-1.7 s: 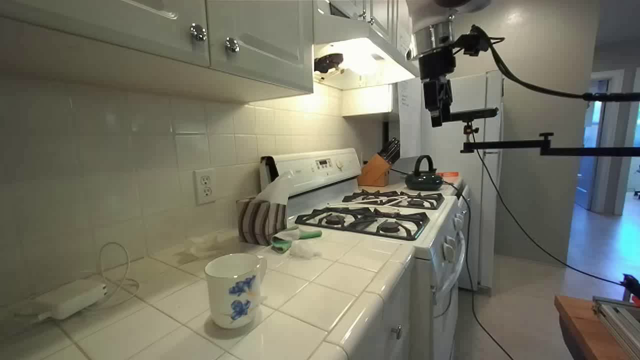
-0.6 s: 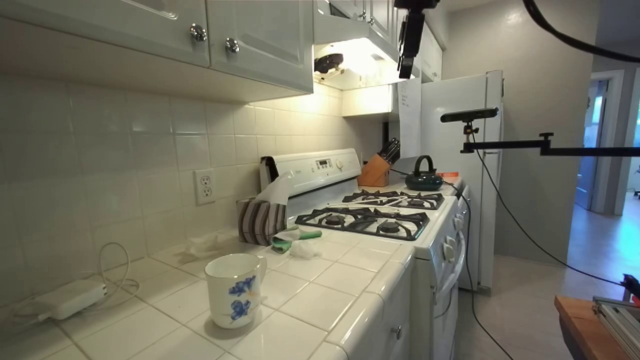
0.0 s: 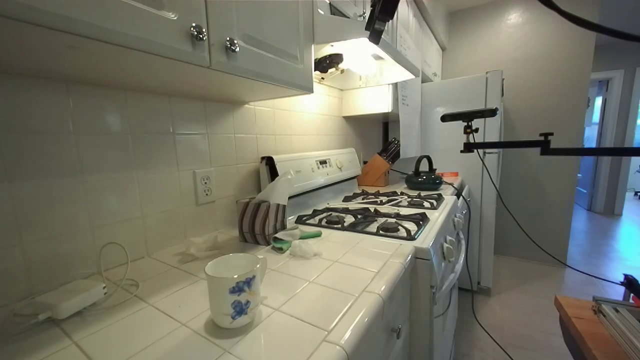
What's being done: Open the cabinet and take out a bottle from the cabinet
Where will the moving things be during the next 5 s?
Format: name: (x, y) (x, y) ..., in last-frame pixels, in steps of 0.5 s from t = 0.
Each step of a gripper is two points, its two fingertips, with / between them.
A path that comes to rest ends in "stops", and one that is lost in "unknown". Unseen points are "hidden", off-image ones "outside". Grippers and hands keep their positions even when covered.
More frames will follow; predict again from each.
gripper: (369, 30)/(371, 42) (355, 24)/(358, 37) outside/(297, 14) outside/(262, 21) (214, 8)/(226, 33) (204, 11)/(215, 36) (196, 25)/(208, 50) (197, 24)/(211, 49) (210, 13)/(233, 32) (236, 3)/(254, 20) (241, 30)/(254, 49)

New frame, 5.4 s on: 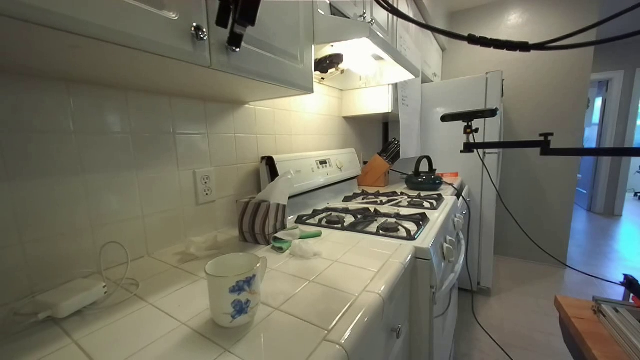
white cabinet door with chrome knob: (122, 22) (122, 22) (122, 22) (124, 22) (131, 21) (140, 19) (145, 18) (126, 21) stops
gripper: (222, 26)/(233, 46) (209, 23)/(218, 44) (196, 27)/(205, 49) (194, 26)/(204, 48) (207, 23)/(221, 42) outside/(236, 10) outside outside (261, 17)/(273, 30) (245, 25)/(256, 46) (212, 20)/(215, 37)

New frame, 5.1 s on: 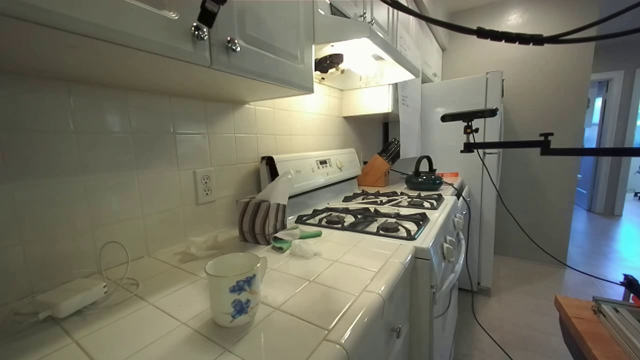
gripper: (206, 11)/(204, 24) (250, 22)/(243, 22) (266, 53)/(262, 52) (257, 51)/(255, 48) (257, 51)/(255, 48) (257, 51)/(255, 48) (241, 36)/(235, 22) (238, 31)/(223, 13) (220, 34)/(203, 16) (207, 40)/(190, 22) (199, 40)/(181, 21)

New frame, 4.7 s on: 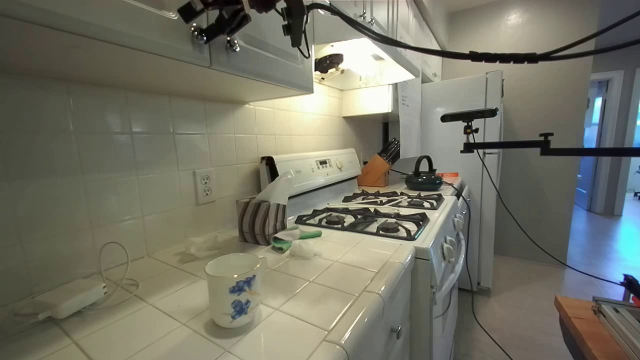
white cabinet door with chrome knob: (122, 22) (122, 22) (131, 21) (154, 15) (238, 1) hidden hidden hidden hidden hidden hidden
gripper: (201, 39)/(183, 20) (200, 39)/(183, 19) (209, 32)/(197, 8) (229, 4)/outside outside outside outside outside outside outside outside

